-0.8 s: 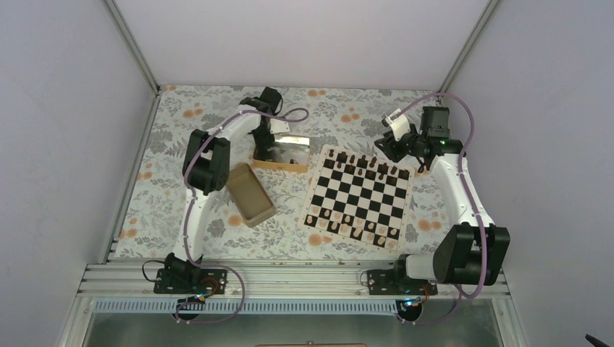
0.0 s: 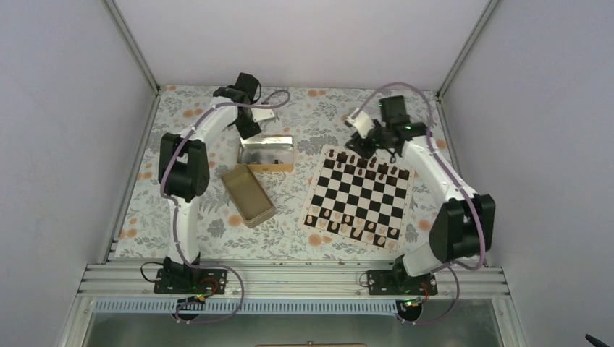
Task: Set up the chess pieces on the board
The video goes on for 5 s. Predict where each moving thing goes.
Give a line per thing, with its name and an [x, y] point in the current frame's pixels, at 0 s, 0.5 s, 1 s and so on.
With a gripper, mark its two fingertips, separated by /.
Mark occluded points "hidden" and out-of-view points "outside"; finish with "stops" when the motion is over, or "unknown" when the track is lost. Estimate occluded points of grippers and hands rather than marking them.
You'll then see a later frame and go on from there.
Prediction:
open metal tin with orange sides: [266, 153] [266, 153] [266, 153] [264, 151] [264, 149] [267, 147] [273, 147] [278, 148] stops
dark chess pawn: [277, 161] [277, 161] [277, 161] [276, 158] hidden [282, 144] [284, 144] [287, 143] [288, 143] [288, 143] hidden
robot's left gripper: [247, 121]/[253, 135] [223, 116]/[223, 116] [237, 128]/[237, 128] [243, 132]/[243, 132] [247, 145]/[247, 145] [249, 148]/[249, 148] [251, 154]/[251, 154] [260, 156]/[260, 156] [251, 136]/[255, 152] [217, 117]/[230, 138] [209, 117]/[225, 137]
robot's right gripper: [346, 146]/[352, 138] [292, 170]/[293, 169] [284, 172]/[284, 171] [285, 164]/[286, 164] [285, 153]/[285, 152] [293, 144]/[293, 143] [296, 139]/[297, 138] [295, 131]/[301, 123] [286, 134]/[291, 125] [283, 143]/[288, 132] [283, 147]/[289, 135]

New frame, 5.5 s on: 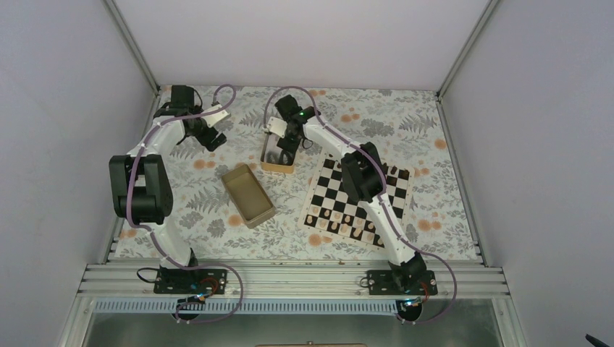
robot's left gripper: [209, 121]/[225, 141] [209, 121]/[225, 141] [210, 123]/[225, 143] [209, 121]/[225, 141] [204, 114]/[222, 134] [204, 107]/[225, 125] [202, 97]/[225, 115] stops
robot's right gripper: [284, 149]/[290, 137] [286, 144]/[288, 140] [287, 145]/[288, 142] [285, 144]/[286, 142] [290, 126]/[292, 124] [367, 150]/[370, 149] [399, 182]/[401, 180] [402, 182]/[404, 181] [401, 181]/[404, 180] [401, 181]/[406, 179] [403, 173]/[417, 166]

